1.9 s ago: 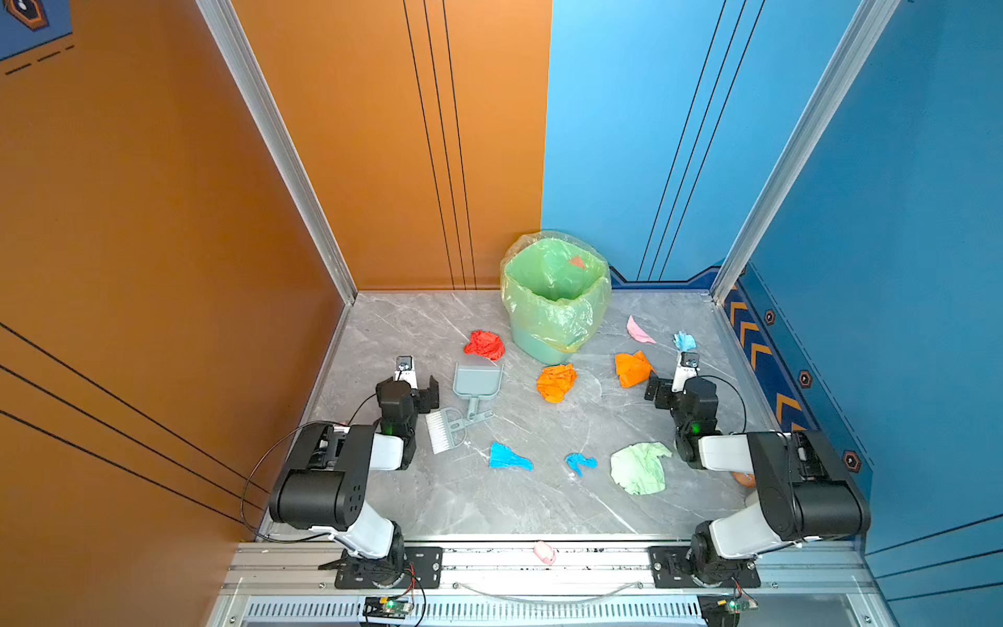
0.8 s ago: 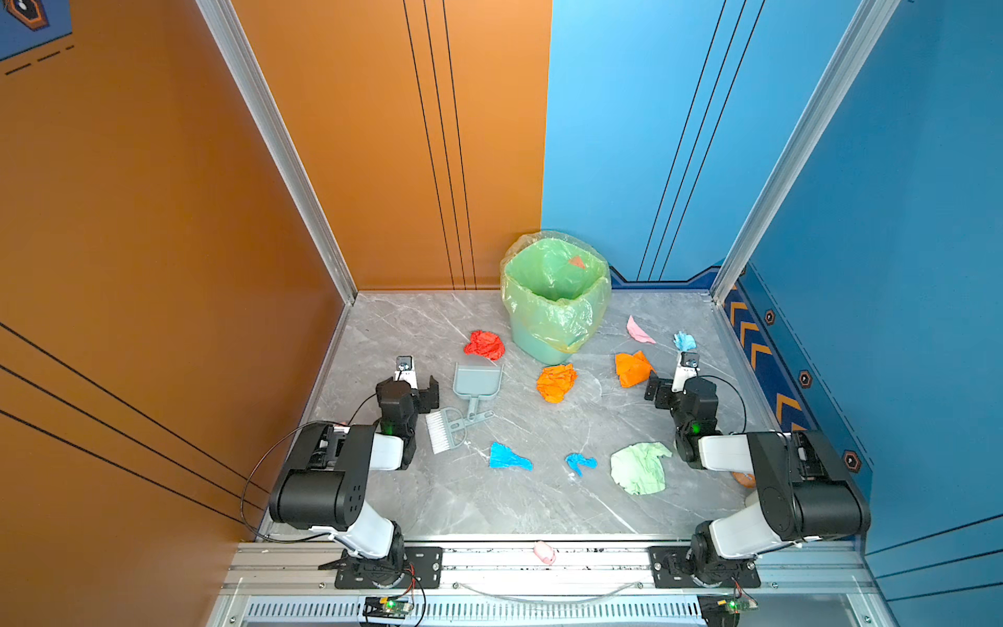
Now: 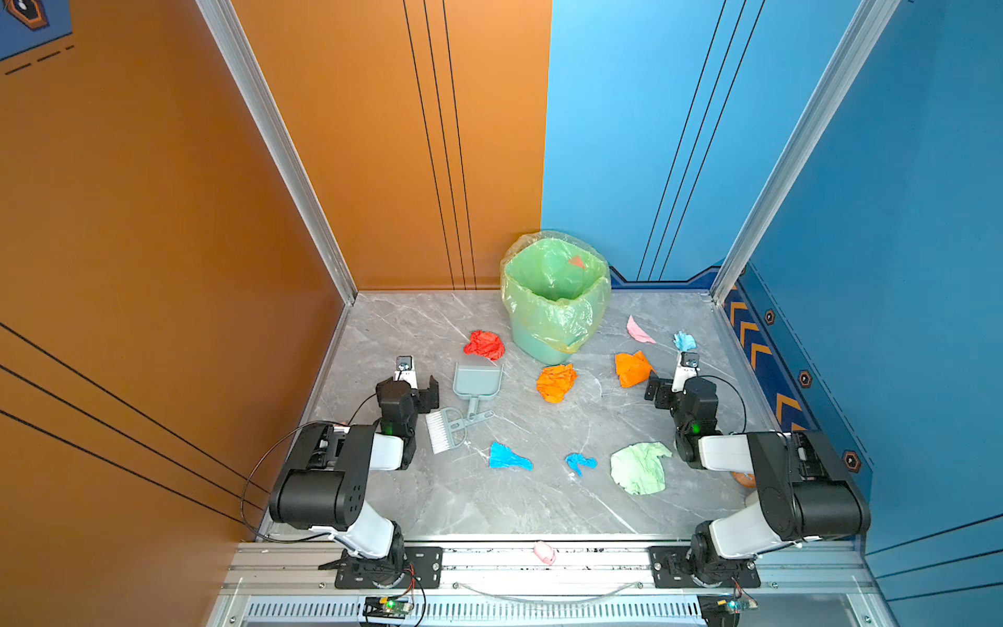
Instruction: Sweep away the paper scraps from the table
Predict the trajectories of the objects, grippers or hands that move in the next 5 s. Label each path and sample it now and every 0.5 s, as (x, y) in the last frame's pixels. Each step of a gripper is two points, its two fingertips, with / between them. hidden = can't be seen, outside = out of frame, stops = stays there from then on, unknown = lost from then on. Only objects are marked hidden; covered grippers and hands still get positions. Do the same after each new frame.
robot's left gripper: (394, 380)/(431, 378) (394, 379)/(431, 378) (397, 369)/(435, 369) (411, 367)/(448, 375) (421, 381)/(454, 402) (423, 388)/(449, 418) (429, 401)/(447, 436) (434, 408)/(449, 443) (440, 409)/(454, 444) stops
robot's right gripper: (652, 373)/(692, 376) (652, 373)/(691, 377) (647, 365)/(687, 366) (616, 374)/(651, 361) (584, 403)/(611, 379) (576, 410)/(601, 382) (572, 413)/(596, 383) (566, 420)/(589, 389) stops

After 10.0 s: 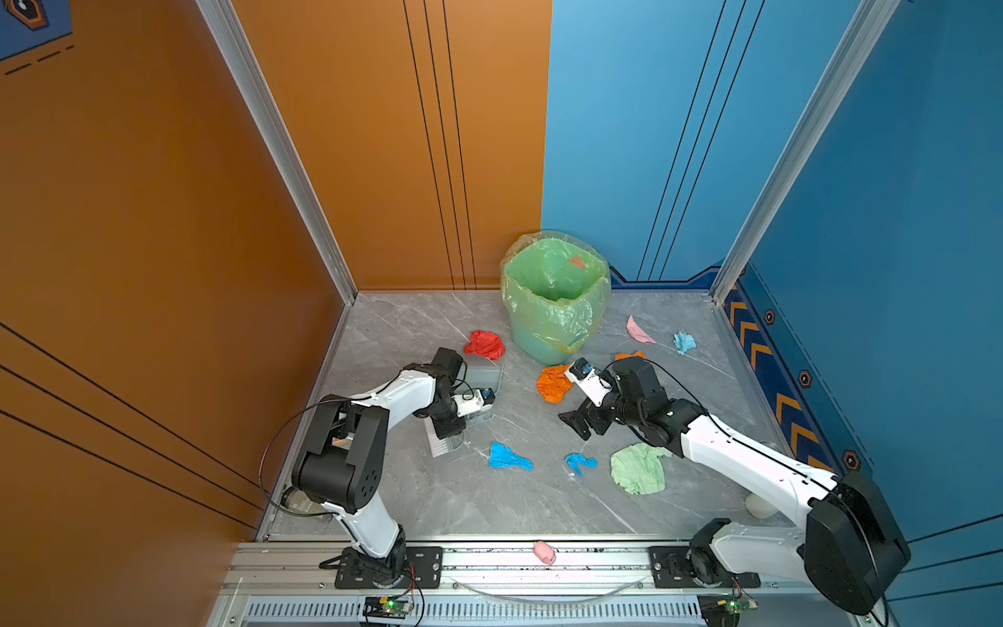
grey-green hand brush: (454, 431) (457, 433) (462, 439) (472, 444) (482, 443) (492, 436) (498, 429) stops
robot's left gripper: (455, 425)/(458, 433) (456, 427)/(459, 435) (462, 434)/(464, 442) (470, 442)/(473, 451) (481, 433)/(484, 443) (492, 423)/(494, 433) (498, 422)/(499, 432) stops
robot's right gripper: (560, 417)/(583, 386) (560, 416)/(583, 385) (556, 412)/(578, 380) (553, 412)/(575, 379) (541, 420)/(555, 385) (530, 430)/(537, 393) (520, 441)/(524, 401) (510, 439)/(513, 400) (507, 437)/(510, 400) stops

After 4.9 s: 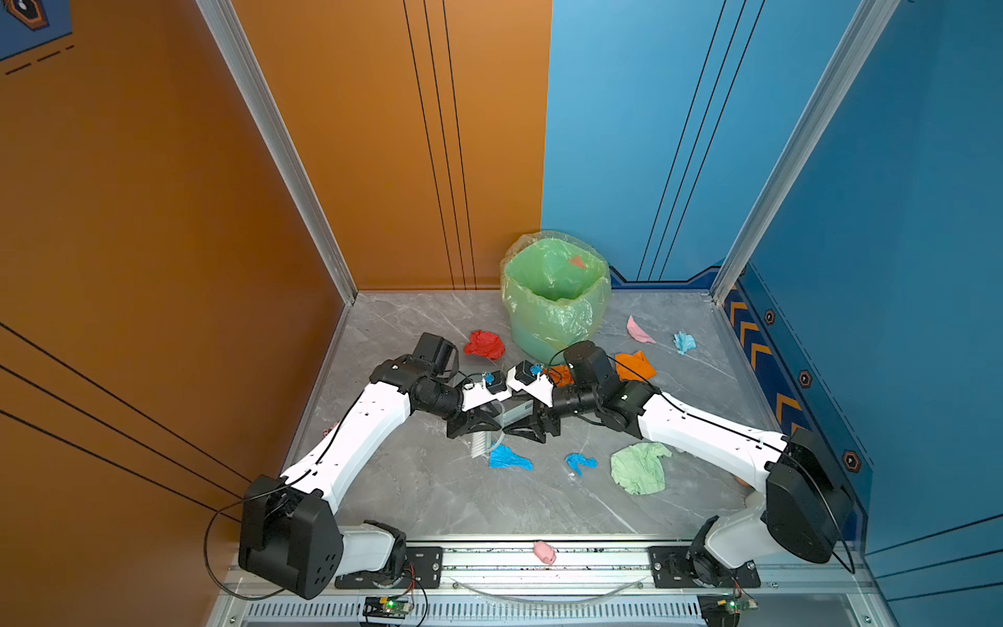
grey-green hand brush: (500, 428) (500, 428) (500, 428) (500, 428) (500, 428) (500, 427) (500, 426) (504, 420) (512, 404) (524, 382) (533, 372)
robot's left gripper: (498, 417)/(498, 427) (497, 417)/(498, 427) (497, 417)/(498, 427) (497, 417)/(497, 427) (497, 416)/(497, 426) (497, 416)/(497, 426) (493, 415)/(495, 434) (484, 410)/(489, 434) (456, 384)/(479, 417) (434, 387)/(469, 402) (436, 410)/(473, 408)
robot's right gripper: (504, 430)/(508, 398) (504, 427)/(508, 399) (505, 423)/(507, 401) (505, 420)/(506, 405) (505, 416)/(506, 407) (505, 416)/(506, 408) (507, 415)/(508, 407) (511, 412)/(512, 404) (519, 397)/(522, 391) (534, 375)/(539, 370) (543, 366)/(548, 362)

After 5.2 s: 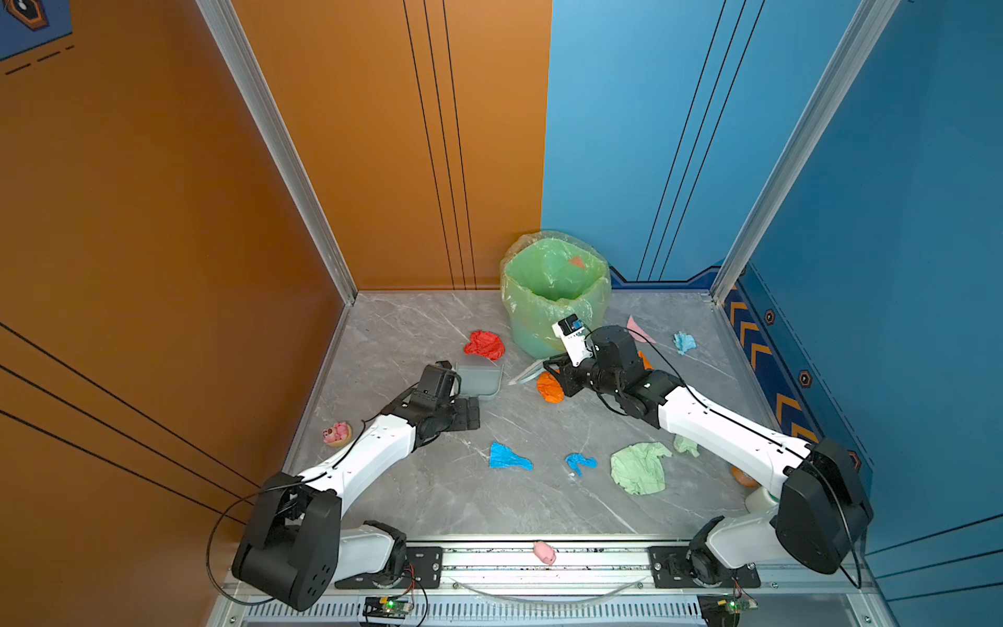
grey-green hand brush: (536, 370) (536, 368) (536, 367) (536, 367) (536, 367) (536, 367) (536, 367) (535, 365) (521, 369) (501, 366) (486, 356)
grey-green dustpan: (476, 390) (476, 390) (476, 390) (476, 390) (476, 390) (476, 390) (476, 390) (476, 390) (474, 396) (468, 405) (465, 410)
robot's left gripper: (442, 415)/(478, 412) (454, 410)/(490, 406) (462, 406)/(490, 404) (466, 405)/(489, 404) (463, 406)/(484, 405) (463, 404)/(482, 403) (469, 400)/(483, 400) (470, 400)/(481, 400) (468, 404)/(476, 404) (458, 419)/(466, 419) (455, 423)/(463, 423)
robot's right gripper: (545, 364)/(551, 360) (547, 359)/(553, 356) (546, 363)/(552, 360) (547, 361)/(553, 358) (547, 361)/(553, 358) (547, 362)/(554, 359) (547, 362)/(553, 359) (547, 360)/(553, 357) (536, 363)/(543, 360) (511, 369)/(517, 367) (491, 356)/(498, 354)

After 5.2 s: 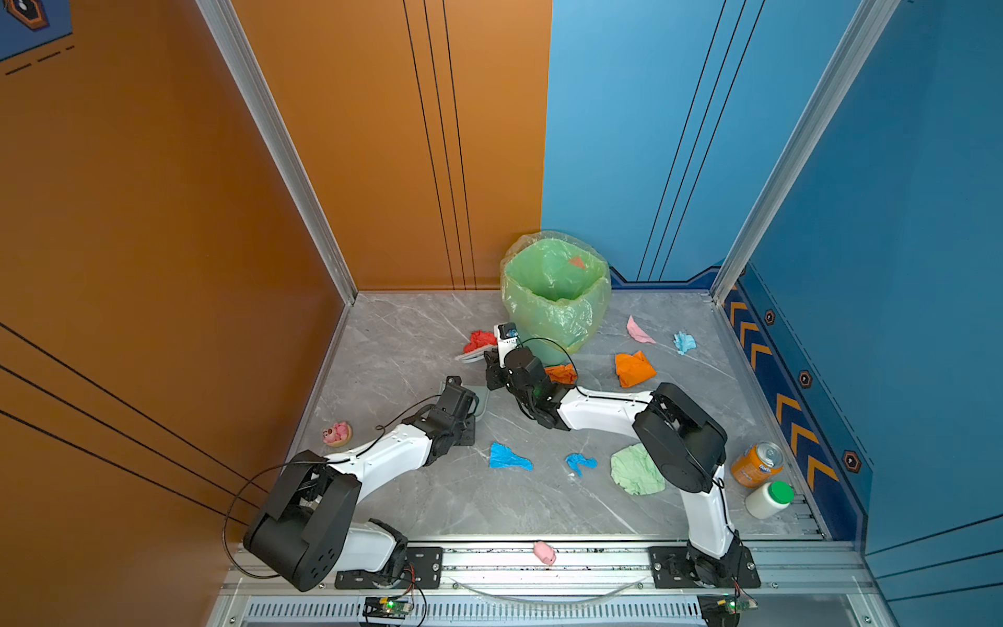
grey-green hand brush: (481, 353) (485, 359) (489, 365) (491, 361) (495, 365) (498, 377) (497, 382) (495, 377) (497, 377) (501, 387) (506, 387)
red crumpled paper: (484, 345) (485, 345) (486, 345) (486, 356) (487, 362) (486, 367) (479, 376) (474, 378) (473, 379) (475, 384) (476, 397)
robot's right gripper: (486, 352)/(492, 351) (485, 354)/(492, 352) (489, 364)/(495, 362) (489, 355)/(496, 352) (502, 358)/(509, 356) (505, 377)/(511, 374) (502, 382)/(508, 379) (514, 361)/(520, 359) (504, 368)/(510, 365) (515, 387)/(521, 383) (519, 378)/(524, 374)

